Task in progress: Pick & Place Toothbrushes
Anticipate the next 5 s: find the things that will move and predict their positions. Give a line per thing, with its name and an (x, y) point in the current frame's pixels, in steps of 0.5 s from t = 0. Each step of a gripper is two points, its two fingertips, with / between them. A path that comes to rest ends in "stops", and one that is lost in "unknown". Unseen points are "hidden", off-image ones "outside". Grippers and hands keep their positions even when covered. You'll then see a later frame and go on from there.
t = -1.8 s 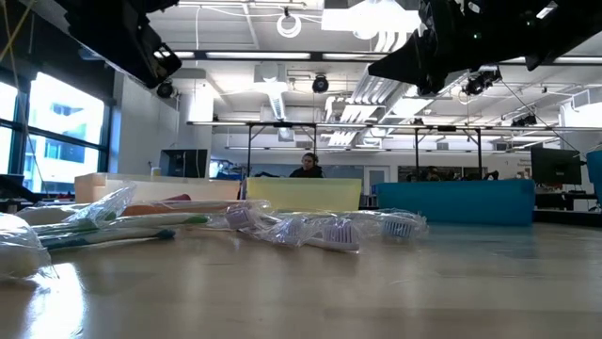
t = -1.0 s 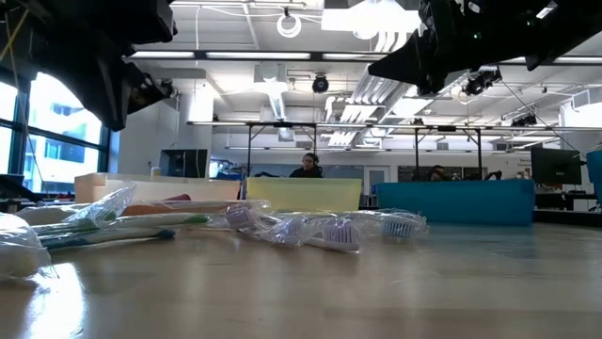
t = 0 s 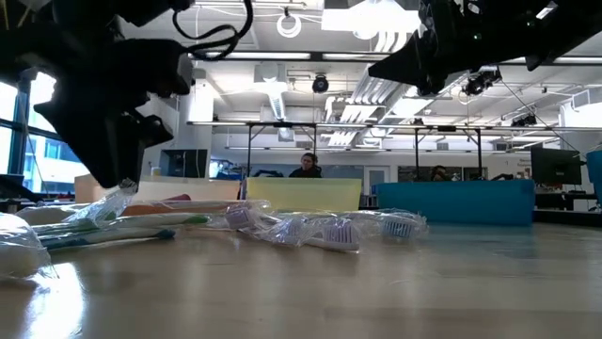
orange wrapped toothbrush: (162, 208) (159, 209) (157, 210) (167, 198) (184, 177) (201, 156) (245, 131) (299, 75) (312, 46) stops
robot's left gripper: (129, 193)/(111, 187) (128, 217)/(109, 213) (127, 217)/(109, 213) (115, 215)/(112, 214) (116, 176)/(116, 176) (156, 146)/(156, 146) (229, 143)/(229, 143) (291, 83)/(291, 83) (303, 65)/(303, 65) stops
robot's right gripper: (369, 71)/(369, 71) (369, 71)/(369, 71) (369, 71)/(369, 71) (369, 71)/(369, 71) (369, 70)/(369, 70) (369, 71)/(369, 71) (369, 68)/(369, 68) (367, 47)/(367, 48) (366, 29)/(367, 36) (332, 26)/(335, 38) (314, 20)/(318, 29)

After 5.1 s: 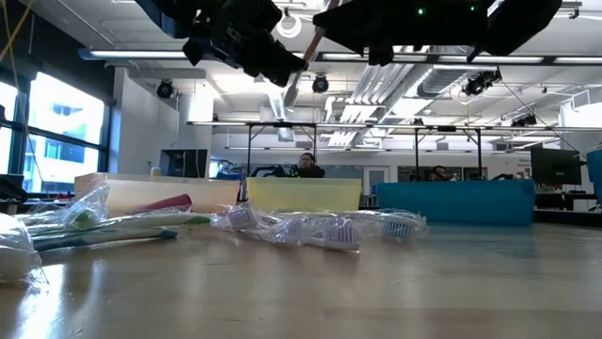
orange wrapped toothbrush: (312, 46) (312, 47) (312, 47) (319, 51) (337, 60) (362, 75) (417, 118) (455, 154) (457, 178) hidden hidden
robot's left gripper: (303, 66)/(303, 66) (303, 66)/(303, 65) (307, 72)/(301, 67) (307, 74)/(299, 68) (289, 62)/(282, 57) (261, 76)/(254, 73) (250, 73)/(242, 70) stops
robot's right gripper: (315, 21)/(317, 28) (316, 24)/(317, 25) (316, 24)/(316, 26) (316, 27)/(316, 28) (317, 40)/(318, 41) (358, 58)/(359, 59) (415, 111)/(417, 111) (446, 147)/(448, 147) (452, 177)/(454, 176) (438, 176)/(449, 173) (414, 140)/(415, 140)

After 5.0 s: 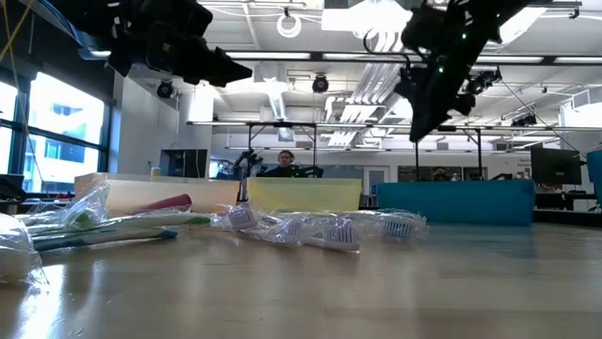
robot's left gripper: (250, 73)/(243, 70) (250, 73)/(243, 70) (250, 74)/(242, 71) (247, 81)/(239, 78) (246, 82)/(238, 78) (246, 83)/(238, 79) stops
robot's right gripper: (414, 140)/(415, 140) (378, 113)/(378, 114) (356, 79)/(356, 79) (357, 74)/(358, 74) (343, 75)/(343, 75) (321, 102)/(321, 102) (317, 150)/(317, 150) (329, 173)/(334, 174) (328, 197)/(333, 196) (330, 220)/(336, 218) (330, 231)/(336, 228)

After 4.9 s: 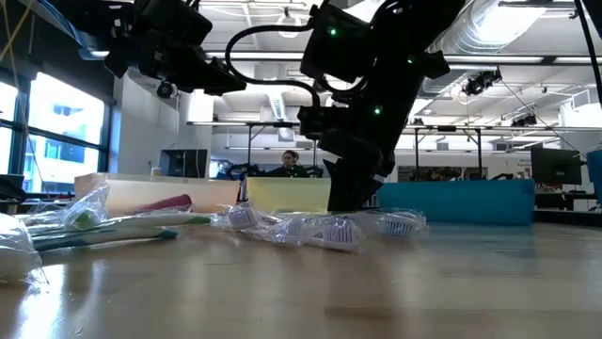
dark gray wrapped toothbrush: (337, 218) (338, 218) (340, 208) (347, 186) (370, 126) (424, 84) (480, 42) (541, 19) (589, 44) hidden hidden
robot's right gripper: (331, 229)/(337, 226) (332, 231)/(334, 230) (338, 222)/(338, 222) (341, 180)/(341, 180) (368, 122)/(368, 122) (418, 80)/(419, 80) (465, 42)/(465, 42) (536, 18)/(536, 19) outside outside outside

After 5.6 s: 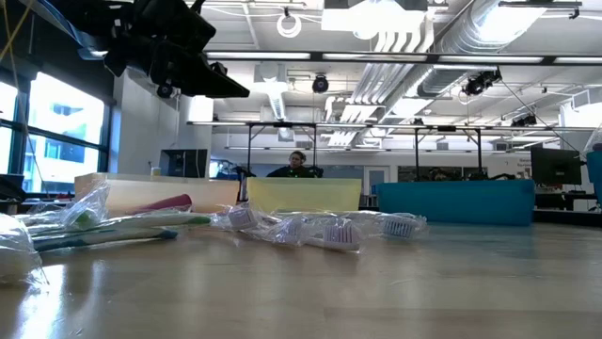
purple-bristled wrapped toothbrush: (299, 233) (299, 233) (299, 233) (299, 233) (299, 233) (299, 233) (299, 233) (299, 233) (299, 233) (306, 232) (311, 232)
robot's right gripper: outside outside (555, 62)/(553, 70) (454, 98)/(453, 101) (387, 100)/(387, 105) (363, 119)/(363, 123) (362, 172)/(362, 173) (357, 198)/(357, 200) (356, 219)/(356, 220) stops

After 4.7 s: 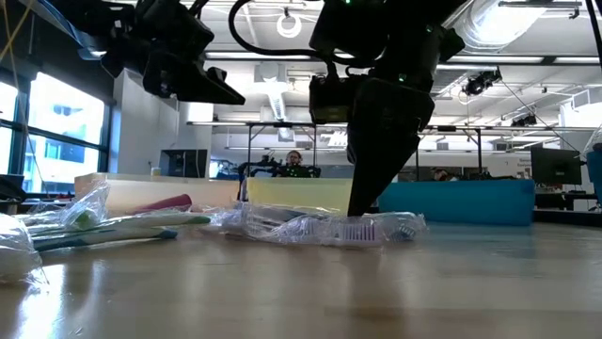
blue wrapped toothbrush: (339, 221) (339, 210) (340, 186) (340, 178) (337, 191) (339, 222) stops
robot's left gripper: (243, 101)/(236, 101) (243, 101)/(236, 101) (244, 102)/(237, 102) (238, 117)/(233, 117) (229, 129)/(223, 129) stops
robot's right gripper: (352, 218)/(352, 218) (351, 202)/(351, 202) (349, 155)/(349, 155) (353, 153)/(353, 153) (348, 165)/(348, 165) (360, 201)/(360, 201) (359, 201)/(360, 200) (360, 202)/(363, 200) (366, 232)/(368, 225) (367, 231)/(368, 229) (369, 231)/(369, 231)

